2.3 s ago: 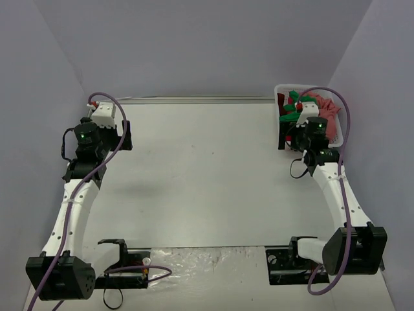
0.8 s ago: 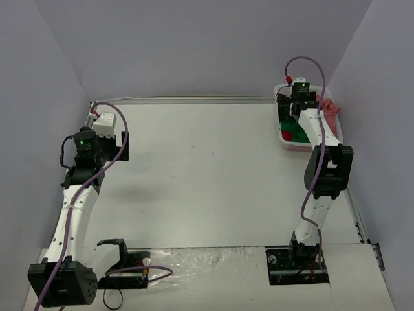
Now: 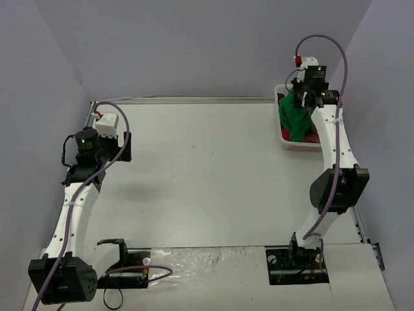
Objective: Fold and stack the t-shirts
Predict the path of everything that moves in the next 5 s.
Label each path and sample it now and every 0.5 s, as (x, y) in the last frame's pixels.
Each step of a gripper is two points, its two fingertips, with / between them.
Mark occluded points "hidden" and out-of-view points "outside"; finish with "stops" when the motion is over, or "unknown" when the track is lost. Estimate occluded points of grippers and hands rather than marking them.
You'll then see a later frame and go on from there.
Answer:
green t-shirt: (296, 115) (204, 177) (196, 196) (196, 196) (196, 196) (195, 195) (193, 194) (189, 191) (199, 182) (252, 163) (253, 164)
robot's left gripper: (103, 144)/(129, 146) (100, 144)/(126, 146) (119, 148)/(141, 156) (154, 174)/(164, 187) (165, 193)/(166, 194) (168, 163)/(168, 164) (161, 166)/(161, 167) (161, 168)/(162, 168) (129, 139)/(130, 139) (116, 147)/(117, 147) (136, 152)/(152, 164)
robot's right gripper: (296, 102)/(299, 101) (246, 124)/(266, 104) (247, 150)/(265, 133) (253, 156)/(272, 142) (254, 155)/(273, 142) (224, 176)/(233, 159) (200, 204)/(202, 186) (198, 192)/(199, 191) (229, 138)/(230, 136) (251, 141)/(252, 140) (250, 144)/(251, 143)

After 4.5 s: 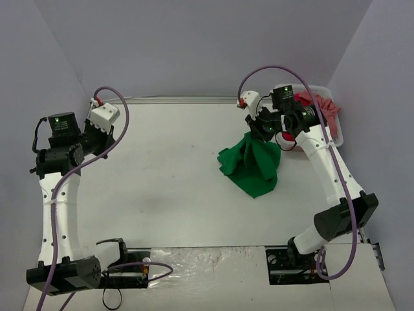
green t-shirt: (252, 163) (253, 164) (253, 165) (254, 166) (249, 162) (220, 142) (210, 155) (216, 161) (224, 171) (230, 177) (232, 178)
robot's left gripper: (114, 142)/(115, 142) (129, 155)/(145, 165) (192, 151)/(207, 163) (211, 147)/(226, 151) (231, 154)/(231, 154) (192, 101)/(193, 102) (190, 119)/(191, 120) (198, 112)/(199, 113) (250, 116)/(252, 118) (238, 121)/(248, 131) (116, 128)/(138, 135)
robot's right gripper: (252, 136)/(253, 134) (250, 145)/(251, 143) (253, 144)/(254, 143) (256, 146)/(257, 145) (256, 149)/(257, 148) (252, 121)/(253, 120) (249, 134)/(250, 133) (251, 160)/(252, 158) (251, 173)/(252, 168) (249, 185)/(253, 164) (227, 156)/(229, 141)

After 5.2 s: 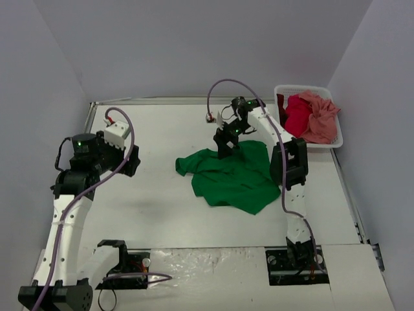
green t-shirt: (232, 178) (232, 178) (232, 176) (233, 171) (235, 166) (237, 168) (240, 171) (233, 168) (207, 147) (204, 150) (206, 172)
robot's left gripper: (119, 151)/(140, 160) (119, 165)/(139, 175) (122, 168)/(141, 178) (122, 168)/(141, 178) (139, 171)/(150, 179) (172, 157)/(182, 165) (195, 164)/(201, 168) (210, 177)/(210, 177) (142, 118)/(143, 119) (144, 166)/(145, 166) (153, 184)/(153, 185)
robot's right gripper: (218, 158)/(220, 146) (201, 154)/(202, 144) (203, 162)/(205, 152) (204, 157)/(204, 156) (232, 124)/(233, 123) (258, 136)/(259, 135) (270, 136)/(271, 135) (272, 140)/(273, 140) (282, 124)/(283, 123) (278, 159)/(285, 152) (263, 156)/(269, 146)

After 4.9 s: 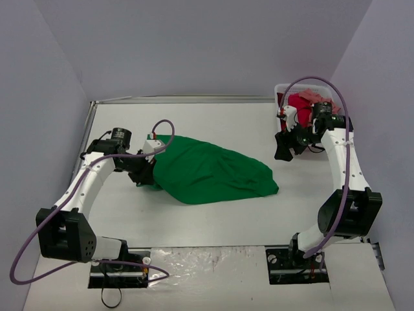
green t-shirt: (206, 172) (206, 172) (206, 172) (206, 172) (203, 172) (205, 180) (207, 187) (207, 162) (204, 116) (211, 163) (208, 163)
robot's left gripper: (152, 183)/(153, 184) (152, 182)/(153, 183) (152, 181)/(152, 182) (151, 181)/(152, 182) (136, 151)/(138, 151) (116, 122)/(118, 123) (102, 145)/(104, 146) (125, 123)/(126, 123) (111, 95)/(113, 96) (107, 151)/(108, 152) (116, 120)/(117, 120)
robot's right gripper: (275, 158)/(284, 148) (232, 170)/(235, 162) (246, 169)/(250, 162) (252, 175)/(253, 174) (260, 124)/(261, 123) (277, 105)/(278, 104) (306, 123)/(308, 121) (276, 100)/(278, 99) (287, 73)/(289, 72) (298, 125)/(300, 123) (285, 90)/(286, 89)

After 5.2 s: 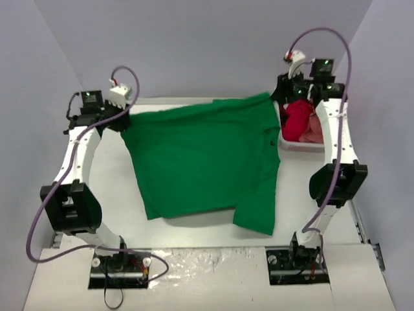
robot's left gripper: (125, 122)/(130, 124) (128, 136)/(146, 144) (111, 145)/(134, 155) (104, 167)/(128, 178) (102, 171)/(126, 181) (103, 172)/(127, 181) (102, 161)/(126, 171) (136, 174)/(146, 196) (139, 192)/(143, 214) (144, 199)/(148, 216) (146, 204)/(147, 206)
robot's right gripper: (272, 97)/(279, 94) (251, 134)/(267, 126) (251, 127)/(252, 126) (224, 121)/(225, 120) (216, 127)/(217, 126) (219, 119)/(220, 119) (219, 121)/(230, 115) (261, 118)/(280, 108) (278, 141)/(298, 134) (282, 139)/(304, 133) (282, 139)/(304, 133)

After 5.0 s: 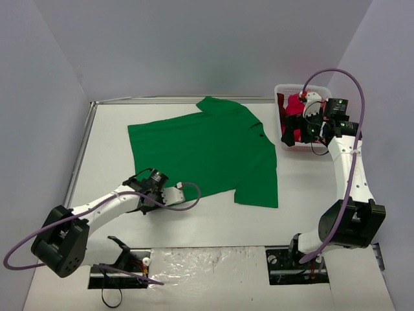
green t-shirt: (206, 156) (206, 156) (205, 154) (204, 151) (203, 150) (203, 150) (203, 153) (201, 156) (199, 153) (200, 146) (199, 144)
robot's left gripper: (146, 204)/(146, 206) (146, 201)/(147, 203) (136, 185)/(137, 186) (134, 176)/(135, 176) (133, 175)/(134, 176) (134, 175)/(135, 176) (132, 181)/(133, 182) (127, 192)/(128, 193) (127, 189)/(128, 190) (123, 176)/(124, 177) (126, 170)/(127, 171)
robot's right gripper: (282, 139)/(303, 133) (272, 172)/(283, 151) (268, 194)/(270, 173) (256, 208)/(255, 195) (256, 216)/(256, 204) (256, 213)/(256, 211) (252, 214)/(252, 213) (256, 207)/(256, 206) (255, 172)/(255, 170) (246, 150)/(247, 148) (241, 140)/(242, 138)

